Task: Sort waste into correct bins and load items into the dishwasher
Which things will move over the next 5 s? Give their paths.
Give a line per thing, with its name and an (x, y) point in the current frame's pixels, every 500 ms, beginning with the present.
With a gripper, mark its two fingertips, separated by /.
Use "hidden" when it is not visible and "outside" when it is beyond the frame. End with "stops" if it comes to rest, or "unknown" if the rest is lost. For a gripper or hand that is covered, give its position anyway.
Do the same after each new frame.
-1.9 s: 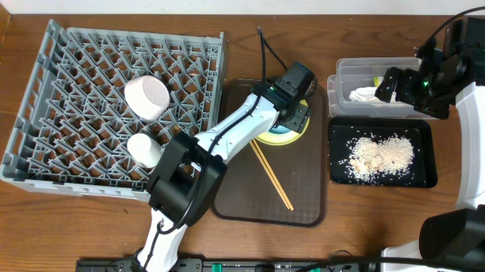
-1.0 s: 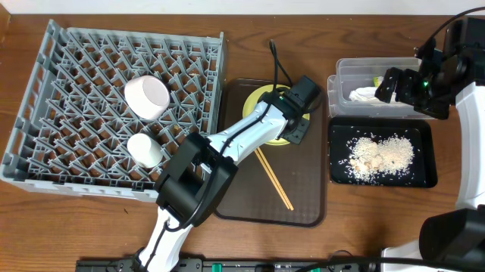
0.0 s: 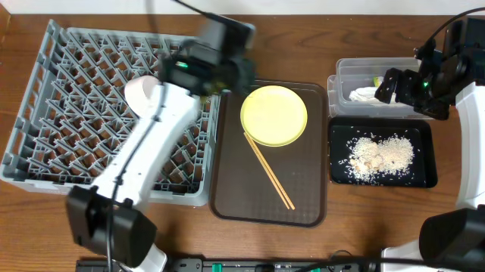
light blue bowl: (232, 74) (201, 50) (189, 52) (186, 53) (184, 55) (183, 59) (182, 64) stops
robot's left gripper: (245, 70)/(246, 70) (214, 46)/(215, 46) (191, 44)/(192, 43) (190, 46)/(190, 46) (188, 47)/(189, 46) (153, 55)/(161, 42) (140, 59)/(153, 42) (191, 107)/(224, 101) (235, 159)/(267, 156) (242, 175)/(273, 174) (241, 177)/(272, 175)

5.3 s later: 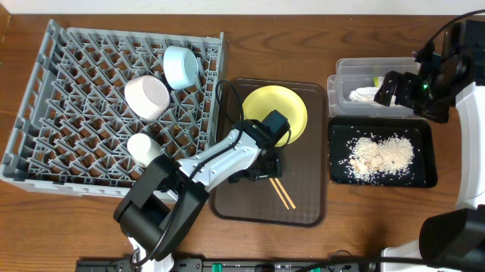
wooden chopstick: (266, 172) (261, 175) (257, 175) (249, 172) (230, 157) (210, 142) (198, 134) stops
wooden chopstick: (271, 171) (271, 171) (271, 171) (271, 171) (271, 171) (271, 171) (271, 171) (271, 171) (264, 174) (252, 166) (239, 156)
robot's left gripper: (241, 177)/(272, 174) (246, 178)/(265, 176) (253, 177)/(257, 177) (249, 172)/(250, 172) (222, 128)/(224, 128) (201, 113)/(203, 113) (201, 110)/(219, 113) (255, 154)/(273, 153) (258, 169)/(269, 169) (258, 170)/(261, 170) (241, 151)/(242, 151)

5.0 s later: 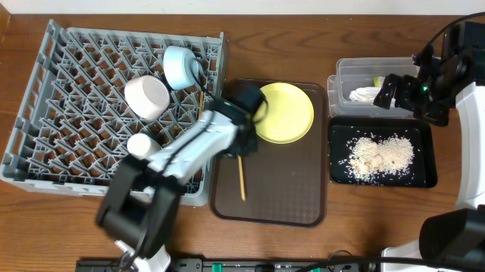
yellow plate: (280, 113) (280, 113) (280, 113) (280, 113) (280, 113) (280, 113) (276, 116) (266, 114) (237, 96) (207, 77) (209, 84)
wooden chopstick: (239, 156) (207, 113) stops
robot's left gripper: (241, 151)/(242, 151) (208, 103)/(210, 104) (199, 99)/(209, 100) (235, 89)/(253, 96) (294, 122)/(306, 142) (291, 136)/(299, 148) (291, 146)/(292, 147) (298, 128)/(299, 129) (261, 81)/(262, 82) (218, 63)/(219, 63) (220, 67)/(221, 66)

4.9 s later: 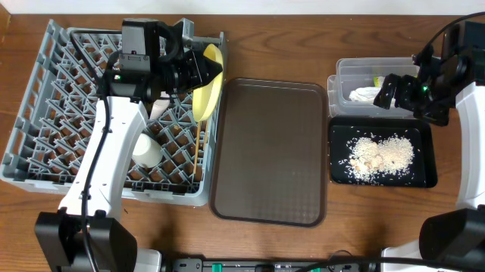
yellow plate: (208, 82) (212, 89) (194, 98) (188, 101) stops
robot's left gripper: (220, 67)/(221, 66) (216, 70)/(223, 67) (190, 76)/(212, 71) (180, 88)/(206, 88) (163, 128)/(193, 128) (148, 152)/(184, 154) (144, 156)/(184, 158) stops
robot's right gripper: (376, 102)/(414, 115) (376, 102)/(414, 115) (376, 99)/(414, 112) (368, 61)/(407, 68) (365, 98)/(405, 104) (380, 130)/(426, 135) (381, 165)/(429, 171) (386, 168)/(436, 173) (379, 149)/(427, 150) (358, 155)/(400, 153) (355, 157)/(397, 152)

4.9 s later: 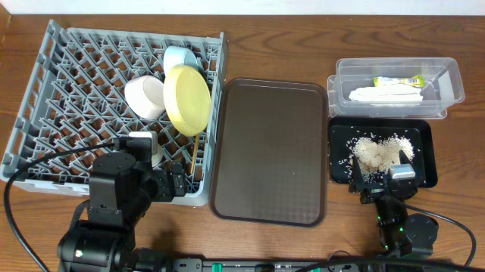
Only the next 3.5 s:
robot's left gripper: (144, 157)/(185, 159) (144, 157)/(185, 159) (136, 154)/(177, 154) (130, 151)/(169, 150) (130, 155)/(169, 154) stops

